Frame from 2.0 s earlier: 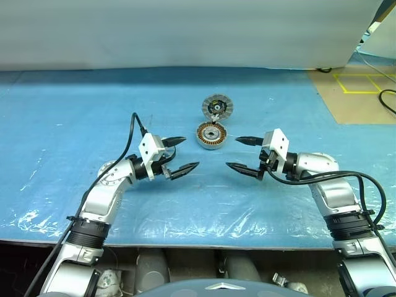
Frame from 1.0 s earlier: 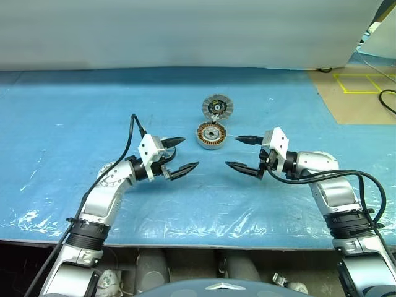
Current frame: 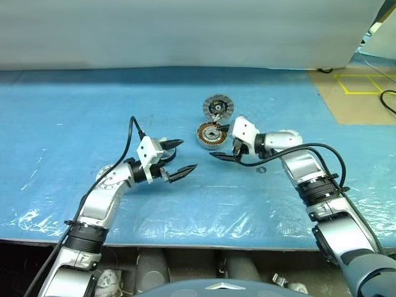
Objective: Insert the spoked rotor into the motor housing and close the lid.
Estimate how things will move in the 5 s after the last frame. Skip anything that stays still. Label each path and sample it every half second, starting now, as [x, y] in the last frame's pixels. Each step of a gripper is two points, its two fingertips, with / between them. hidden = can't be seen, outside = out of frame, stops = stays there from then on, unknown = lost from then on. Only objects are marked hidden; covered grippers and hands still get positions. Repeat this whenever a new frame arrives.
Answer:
motor housing with copper coils: [211, 135] [211, 135] [211, 134] [215, 134] [215, 155] [214, 167] [214, 168] [215, 171] stops
round metal motor lid: [218, 107] [218, 107] [219, 106] [228, 108] [223, 126] [222, 136] [222, 137] stops
left gripper: [184, 141]/[197, 165] [184, 142]/[197, 165] [184, 142]/[197, 165] [183, 142]/[196, 165] [183, 142]/[196, 165] [182, 152]/[194, 177] [183, 160]/[194, 186] [188, 160]/[198, 187] [196, 161]/[206, 189] [199, 163]/[208, 191] [198, 164]/[208, 191]
right gripper: [217, 128]/[209, 153] [213, 131]/[208, 156] [215, 137]/[210, 147] [212, 139]/[209, 144] [217, 162]/[212, 167] [216, 174]/[213, 181] [215, 174]/[213, 181] [213, 172]/[217, 185] [238, 162]/[237, 174] [257, 162]/[253, 171] [264, 160]/[255, 174]

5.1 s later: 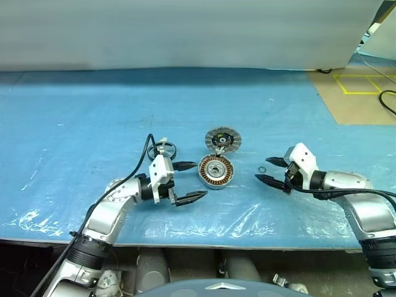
small metal ring: [262, 170] [262, 170] [262, 170] [262, 170] [253, 166] [241, 164] [226, 166] [216, 168] stops
left gripper: [198, 164]/[208, 191] [197, 164]/[207, 191] [196, 163]/[206, 191] [196, 163]/[205, 191] [195, 162]/[205, 189] [194, 161]/[203, 188] [192, 161]/[202, 188] stops
right gripper: [265, 159]/[254, 175] [265, 160]/[254, 177] [264, 162]/[255, 178] [264, 164]/[256, 179] [254, 163]/[250, 172] [242, 160]/[239, 168] [228, 162]/[225, 170] [218, 163]/[216, 172] [217, 164]/[215, 172] [217, 163]/[215, 173] [217, 159]/[215, 173]

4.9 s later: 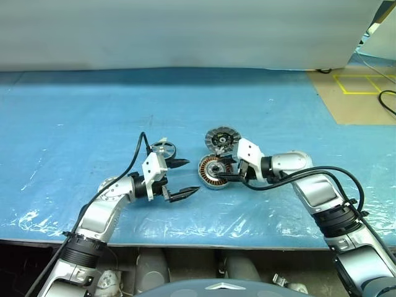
left gripper: [190, 161]/[200, 187] [189, 161]/[199, 186] [189, 160]/[199, 186] [189, 161]/[199, 186] [188, 160]/[199, 186] [188, 157]/[198, 183] [173, 142]/[184, 164] [162, 141]/[167, 156] [159, 136]/[161, 146] [167, 128]/[170, 136] [168, 131]/[170, 142]
right gripper: [217, 160]/[215, 176] [216, 156]/[214, 163] [212, 163]/[211, 165] [211, 164]/[211, 167] [212, 167]/[212, 169] [212, 168]/[212, 170] [215, 168]/[215, 170] [214, 170]/[214, 172] [212, 171]/[212, 174] stops

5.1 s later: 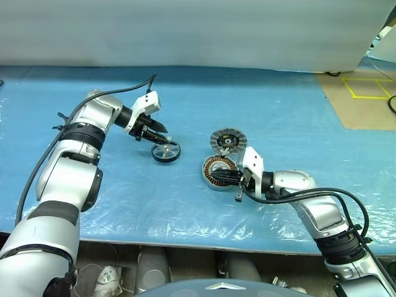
spoked rotor: [166, 152] [166, 152] [166, 152] [165, 152] [164, 151] [172, 144] [191, 152] [209, 156] [217, 159] [218, 163] [220, 166]
left gripper: [168, 132]/[170, 143] [167, 140]/[167, 150] [168, 142]/[167, 153] [167, 145]/[167, 155] [167, 148]/[167, 154] [175, 141]/[174, 147] [194, 149]/[191, 154] [212, 153]/[209, 159] [218, 157]/[216, 162] [219, 160]/[217, 165] [219, 160]/[217, 166]
right gripper: [210, 173]/[210, 174] [210, 174]/[210, 176] [210, 175]/[210, 177] [209, 174]/[209, 177] [211, 172]/[211, 174] [221, 165]/[221, 168] [239, 164]/[239, 167] [251, 170]/[250, 172] [255, 170]/[255, 173] stops

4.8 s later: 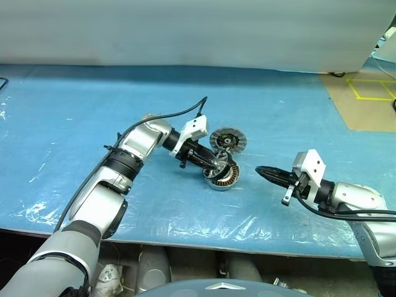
round metal motor lid: [228, 140] [230, 144] [231, 145] [230, 145] [229, 144] [230, 145] [230, 144] [231, 144] [232, 145] [234, 152] [233, 163]
spoked rotor: [218, 165] [222, 168] [225, 170] [225, 170] [225, 170] [225, 170] [225, 170] [227, 170] stops
left gripper: [219, 162]/[217, 167] [219, 155]/[219, 163] [218, 154]/[219, 161] [219, 160]/[219, 163] [230, 163]/[230, 165] [231, 168]/[231, 171] [226, 148]/[226, 151] [222, 126]/[222, 129] [239, 128]/[239, 130] [247, 143]/[247, 145] [248, 158]/[248, 160]
right gripper: [256, 168]/[255, 170] [255, 167]/[255, 169] [255, 166]/[254, 168] [254, 163]/[254, 166] [255, 164]/[255, 167] [255, 163]/[255, 165] [254, 161]/[254, 163] [253, 168]/[252, 171] [249, 178]/[249, 181] [257, 174]/[256, 176] [257, 181]/[257, 183]

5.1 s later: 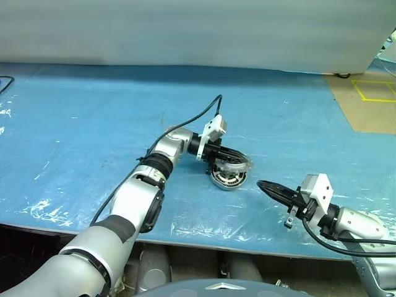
round metal motor lid: [233, 164] [233, 170] [231, 170] [231, 170] [231, 170] [229, 169] [227, 169] [224, 168] stops
left gripper: [248, 160]/[247, 162] [241, 173]/[240, 174] [228, 162]/[228, 164] [209, 166]/[209, 168] [200, 169]/[200, 172] stops
right gripper: [257, 182]/[257, 184] [257, 176]/[256, 179] [244, 161]/[239, 170] [237, 151]/[227, 172] [232, 153]/[222, 175] [228, 156]/[220, 175] [226, 156]/[218, 174] [223, 155]/[215, 174] [223, 155]/[213, 172] stops

